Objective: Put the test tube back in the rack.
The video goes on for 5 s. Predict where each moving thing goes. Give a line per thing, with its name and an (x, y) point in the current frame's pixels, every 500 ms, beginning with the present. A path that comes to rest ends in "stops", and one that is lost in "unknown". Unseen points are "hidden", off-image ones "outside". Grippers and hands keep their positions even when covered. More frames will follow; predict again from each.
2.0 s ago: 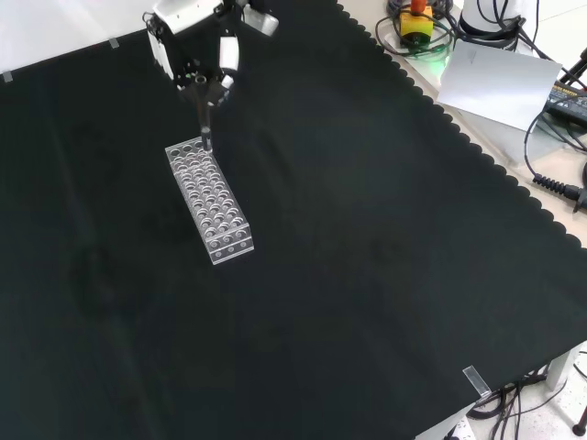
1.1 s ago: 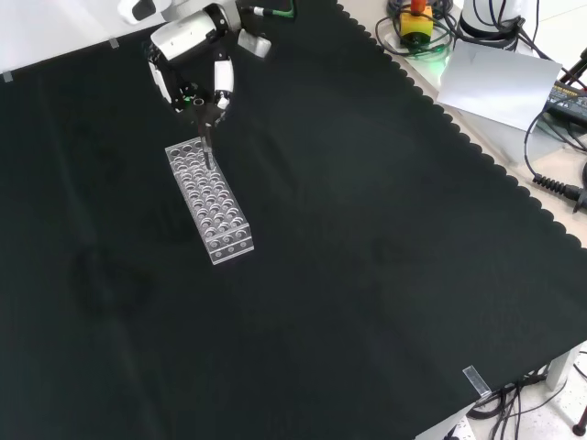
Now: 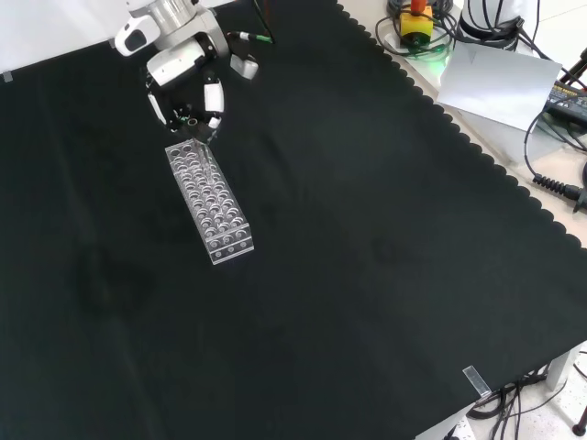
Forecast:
clear test tube: (200, 152) (198, 156) (196, 159) (194, 160) (193, 161) (193, 161) (194, 160) (194, 156) (192, 148) stops
robot's hand: (191, 138) (188, 143) (185, 145) (182, 147) (183, 149) (184, 148) (184, 146) (184, 148) (179, 131) (181, 130) (185, 131)

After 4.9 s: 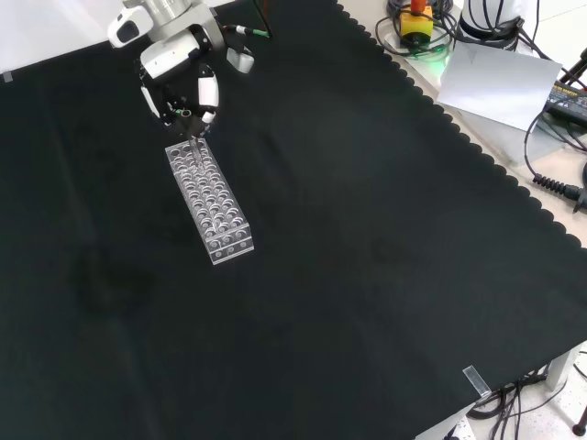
clear test tube: (194, 144) (197, 146) (200, 149) (202, 152) (205, 155) (204, 160) (203, 165) (199, 167) (194, 171) (192, 170) (200, 177)
robot's hand: (184, 131) (188, 133) (191, 136) (194, 139) (196, 143) (196, 148) (193, 153) (189, 155) (184, 161) (179, 158) (190, 168)

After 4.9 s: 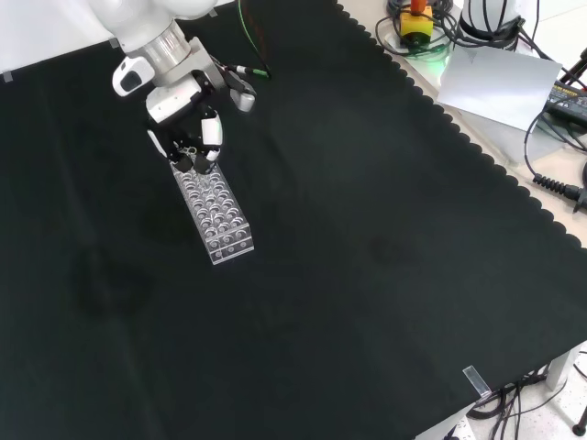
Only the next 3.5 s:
clear test tube: (200, 178) (199, 174) (200, 173) (207, 181) (210, 184) (210, 187) (207, 194) (207, 194)
robot's hand: (190, 168) (189, 164) (189, 161) (199, 171) (208, 175) (207, 177) (179, 185) (164, 153)

